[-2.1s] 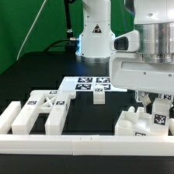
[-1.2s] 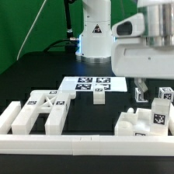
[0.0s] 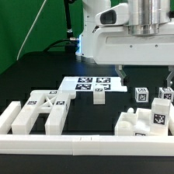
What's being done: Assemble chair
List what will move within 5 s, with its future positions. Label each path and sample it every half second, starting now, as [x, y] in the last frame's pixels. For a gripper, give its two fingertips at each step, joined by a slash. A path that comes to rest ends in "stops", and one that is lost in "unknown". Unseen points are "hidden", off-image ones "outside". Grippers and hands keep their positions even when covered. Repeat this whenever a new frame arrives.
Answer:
white chair leg: [99, 94] [99, 94] [99, 94] [99, 94] [99, 94] [99, 94] [99, 94] [99, 94] [101, 94] [104, 87] [107, 79]
gripper: [129, 85]/[162, 87] [127, 87]/[160, 86] [96, 89]/[125, 87] [94, 90]/[122, 87] [85, 88]/[111, 86] [85, 91]/[110, 92] [87, 92]/[111, 93] [89, 92]/[113, 93] [96, 93]/[106, 93] [97, 89]/[108, 89] [101, 76]/[112, 75]

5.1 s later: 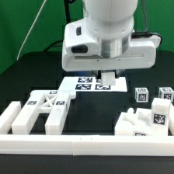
white chair leg: [108, 77] [117, 66] [114, 68] [112, 72] [124, 74] [129, 78] [125, 92] [126, 104] [128, 109] [126, 110] [125, 110]
gripper: [100, 76]/[112, 76] [112, 61]/[125, 60] [112, 71]/[125, 70] [101, 70]/[115, 71] [131, 66]/[145, 65] [119, 73]/[134, 72] [117, 88]/[131, 88] [118, 99]/[133, 99] [119, 105]/[133, 105] [117, 107]/[132, 108] [111, 107]/[136, 108]

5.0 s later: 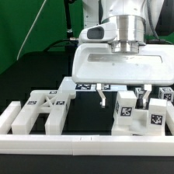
white chair leg: [125, 110] [125, 110] [125, 110] [125, 110] [126, 110] [126, 110] [128, 111] [130, 112] [132, 114] stops
white chair seat: [139, 126] [139, 126] [139, 126] [139, 126] [139, 126] [142, 125] [145, 125] [147, 125] [149, 126] stops
gripper: [111, 107]/[136, 108] [107, 107]/[139, 108] [103, 92]/[137, 91] [111, 96]/[145, 92] [110, 102]/[144, 99] [120, 101]/[135, 101] [121, 102]/[136, 104] [132, 101]/[140, 105] [133, 101]/[142, 106] [118, 103]/[148, 105] [115, 106]/[150, 105]

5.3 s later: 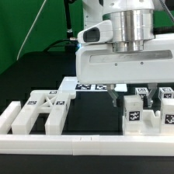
gripper: [121, 106]/[144, 106] [125, 105]/[138, 107] [126, 103]/[130, 107] [123, 102]/[147, 107] [119, 105]/[153, 106] [124, 111]/[147, 111] [128, 109]/[141, 112] [130, 109]/[136, 114] [120, 105]/[146, 113] [112, 108]/[146, 110] [113, 109]/[148, 109]

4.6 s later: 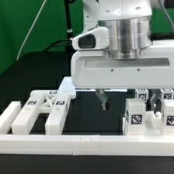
white chair leg: [135, 117] [132, 117] [131, 116] [132, 117] [134, 117] [134, 117] [134, 117] [133, 117] [134, 117] [133, 117] [132, 117]
gripper: [111, 109]/[146, 109] [117, 109]/[145, 109] [124, 108]/[138, 110] [130, 107]/[135, 112] [132, 105]/[136, 114] [127, 106]/[152, 114] [117, 110]/[152, 113] [127, 110]/[141, 113] [129, 108]/[137, 113] [133, 107]/[132, 114] [133, 105]/[131, 117]

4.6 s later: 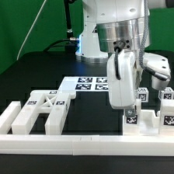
gripper: [133, 107]/[131, 113] [135, 103]/[132, 116] [134, 86]/[133, 97] [135, 86]/[137, 96] [130, 79]/[146, 85] [121, 83]/[150, 84] [113, 89]/[147, 88] [101, 94]/[135, 94] [106, 110]/[138, 112] [108, 122]/[140, 124] [117, 123]/[130, 124]

